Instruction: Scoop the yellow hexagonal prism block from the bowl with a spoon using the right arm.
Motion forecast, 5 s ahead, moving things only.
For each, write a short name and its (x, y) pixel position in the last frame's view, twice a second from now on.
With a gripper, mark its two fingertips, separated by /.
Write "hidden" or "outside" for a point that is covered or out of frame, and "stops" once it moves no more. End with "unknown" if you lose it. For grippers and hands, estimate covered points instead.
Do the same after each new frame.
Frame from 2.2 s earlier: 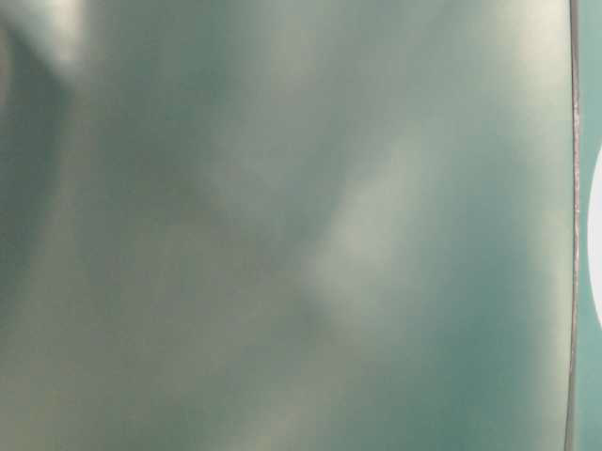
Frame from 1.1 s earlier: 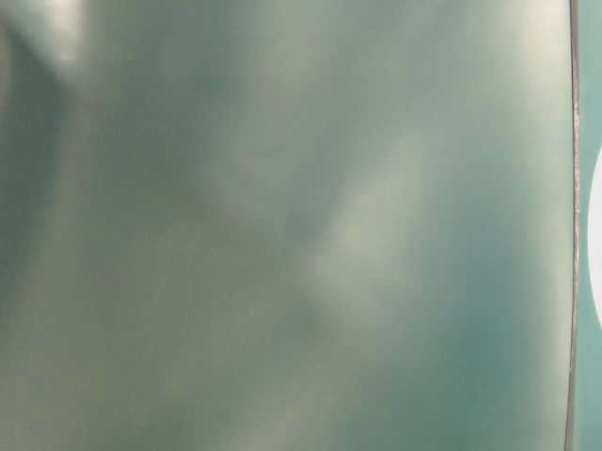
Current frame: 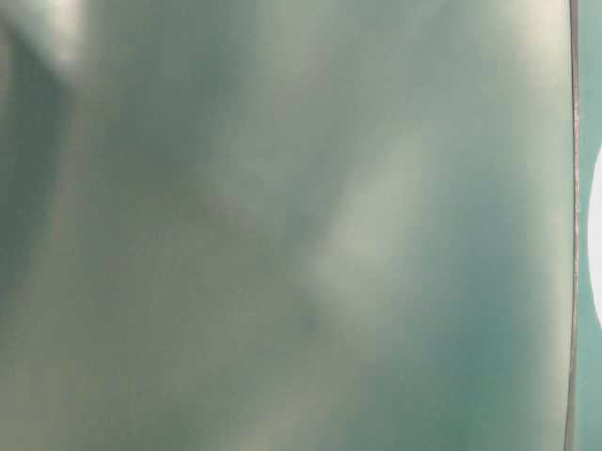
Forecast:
red plastic spoon: hidden hidden hidden hidden (600, 94) (546, 100) (576, 104) (591, 112) (597, 122) (596, 172) (576, 223)
robot's right gripper: outside outside outside outside outside (485, 27)/(483, 45) (554, 92)/(541, 94) (583, 96)/(565, 95) outside/(600, 134) outside/(594, 198) (552, 233)/(542, 218)

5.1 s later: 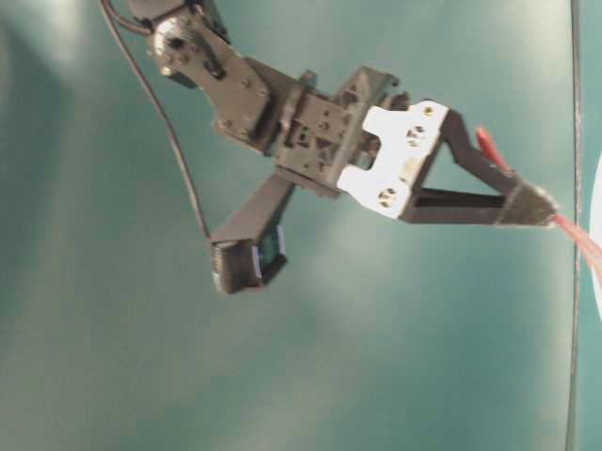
red plastic spoon: (572, 232) (562, 237) (556, 143) (557, 100) (582, 102) (596, 108) (598, 140) (598, 186) (590, 235) (578, 250) (520, 267)
robot's right gripper: (538, 234)/(530, 219) (519, 234)/(513, 219) (507, 143)/(505, 129) (511, 87)/(505, 70) (563, 99)/(549, 81) outside/(589, 106) outside outside/(590, 204) (560, 265)/(552, 235) (532, 266)/(526, 237) (463, 267)/(466, 240)

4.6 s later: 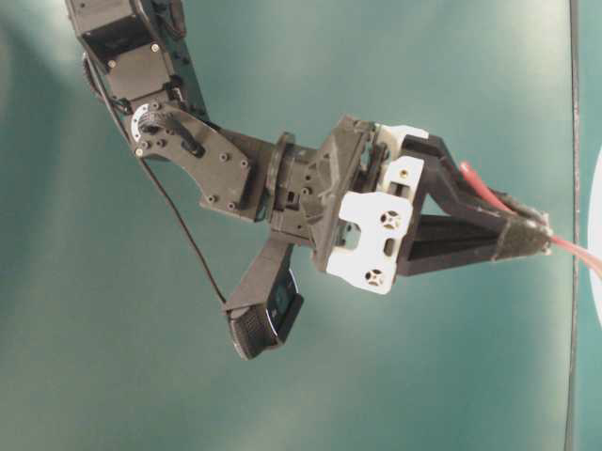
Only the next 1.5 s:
red plastic spoon: (576, 251) (508, 271) (350, 235) (272, 177)
yellow hexagonal prism block: hidden (542, 355) (349, 300) (274, 228)
robot's right gripper: (531, 266)/(526, 237) (447, 264)/(451, 237) (300, 203)/(321, 190) (225, 135)/(256, 131)

